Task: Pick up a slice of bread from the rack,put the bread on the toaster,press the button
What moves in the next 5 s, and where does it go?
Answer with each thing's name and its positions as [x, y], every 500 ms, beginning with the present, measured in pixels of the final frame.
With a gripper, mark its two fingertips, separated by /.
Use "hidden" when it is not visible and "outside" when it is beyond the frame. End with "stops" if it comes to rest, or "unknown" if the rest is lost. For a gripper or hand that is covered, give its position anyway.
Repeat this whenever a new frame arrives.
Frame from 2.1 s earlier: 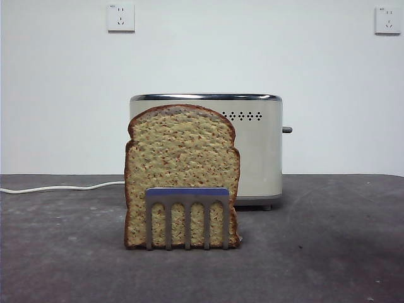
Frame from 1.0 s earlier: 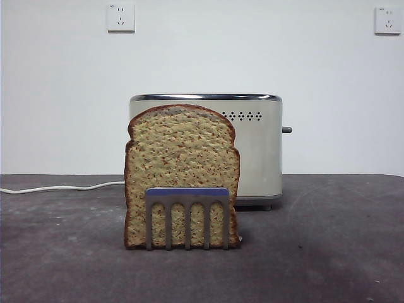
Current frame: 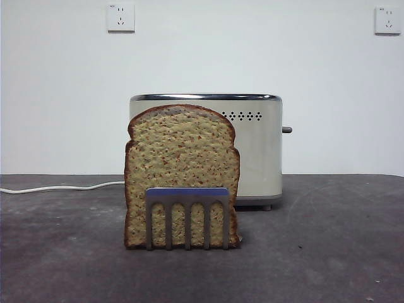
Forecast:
slice of multigrain bread: [182, 177] [182, 177] [182, 177] [182, 177] [183, 172] [193, 122] [204, 9] [199, 52] [204, 79] [202, 104] [198, 108]
left gripper: outside outside outside [183, 125]/[186, 120] [184, 118]/[186, 116] [189, 92]/[191, 90] outside [199, 20]/[200, 18] [203, 45]/[204, 44] [206, 35]/[199, 34] outside
right gripper: outside outside outside outside outside outside outside outside outside [326, 29]/[328, 32] [309, 56]/[310, 59]

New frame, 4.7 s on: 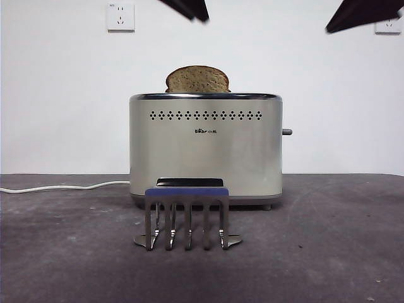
slice of multigrain bread: [198, 108] [198, 108] [198, 108] [198, 115] [198, 124] [198, 131] [198, 125] [198, 110] [198, 105] stops
gray toaster lever: [288, 132] [288, 132] [288, 132] [288, 138] [288, 149] [287, 159] [287, 149] [287, 134] [287, 130] stops
right gripper: [326, 29]/[328, 32] [294, 80]/[295, 82] [285, 109]/[286, 110] [283, 125]/[285, 126] [282, 141]/[283, 143] [281, 151]/[282, 152] [283, 141]/[284, 143] [308, 55]/[310, 57] outside outside outside

